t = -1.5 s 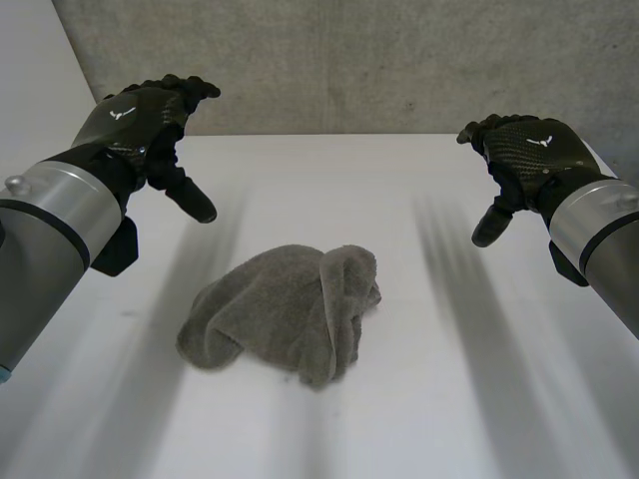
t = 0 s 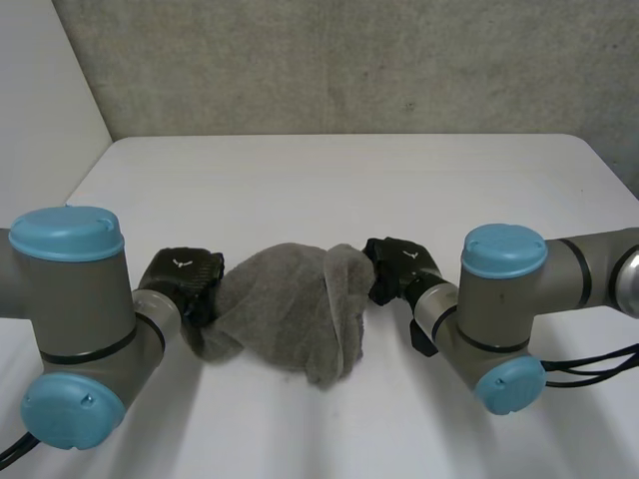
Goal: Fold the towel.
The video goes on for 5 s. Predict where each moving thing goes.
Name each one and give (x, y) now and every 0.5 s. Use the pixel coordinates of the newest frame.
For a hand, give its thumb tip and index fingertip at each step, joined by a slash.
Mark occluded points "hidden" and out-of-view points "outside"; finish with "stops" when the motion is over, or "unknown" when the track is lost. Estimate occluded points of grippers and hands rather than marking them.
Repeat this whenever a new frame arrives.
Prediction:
gray towel: (284, 308) (270, 112) (280, 280) (294, 289) (291, 306) (289, 311) (292, 306) (322, 288) (352, 271) (357, 236) (321, 223)
left robot hand: (206, 320)/(218, 286) (163, 43)/(165, 16) (277, 318)/(297, 274) (323, 369)/(356, 269) (216, 344)/(236, 249) (171, 335)/(186, 243) (171, 336)/(187, 250) (190, 329)/(206, 265) (209, 323)/(225, 280) (165, 237)/(180, 204) (99, 147)/(118, 113)
right robot hand: (377, 299)/(367, 271) outside (432, 250)/(415, 226) (497, 265)/(473, 181) (378, 310)/(338, 257) (327, 305)/(289, 265) (341, 270)/(313, 230) (428, 245)/(405, 205) (515, 221)/(498, 180) (568, 180)/(549, 135) (623, 131)/(606, 86)

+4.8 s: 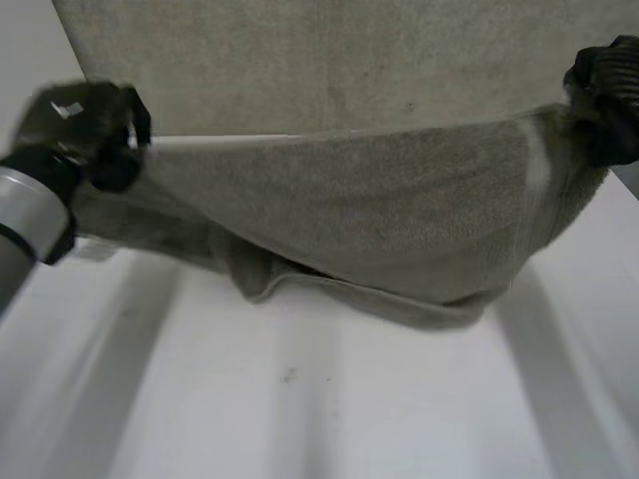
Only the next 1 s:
gray towel: (357, 213) (347, 264) (344, 123)
left robot hand: (129, 174)/(143, 144) (140, 193)/(154, 159) outside
right robot hand: (595, 153)/(573, 106) (589, 161)/(565, 127) outside

